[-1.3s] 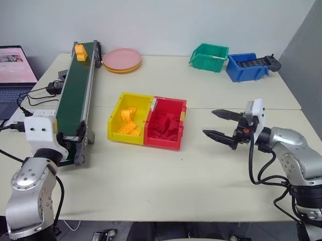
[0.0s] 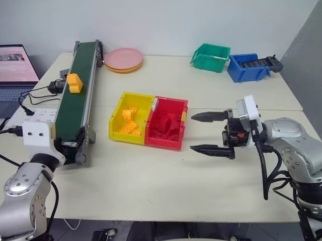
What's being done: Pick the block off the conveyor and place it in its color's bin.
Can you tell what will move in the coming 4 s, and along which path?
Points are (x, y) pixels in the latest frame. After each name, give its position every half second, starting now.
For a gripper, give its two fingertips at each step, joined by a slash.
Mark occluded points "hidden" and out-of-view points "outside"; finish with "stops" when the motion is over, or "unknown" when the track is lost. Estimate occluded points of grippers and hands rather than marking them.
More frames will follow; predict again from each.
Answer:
yellow-orange block: (74, 83) (70, 100) (65, 118) (61, 142) (63, 132) (91, 119) (125, 104) (130, 119) (134, 124)
left gripper: (50, 127)/(84, 127) (50, 128)/(83, 128) (49, 127)/(82, 128) (54, 132)/(75, 132) (56, 122)/(77, 122) (85, 109)/(104, 110) (120, 94)/(137, 97) (117, 95)/(144, 100) (96, 103)/(127, 108)
right gripper: (191, 118)/(190, 147) (189, 119)/(189, 149) (187, 123)/(187, 153) (187, 124)/(188, 154) (189, 121)/(191, 151) (195, 115)/(193, 145) (201, 108)/(194, 139) (203, 111)/(195, 142) (210, 111)/(201, 138)

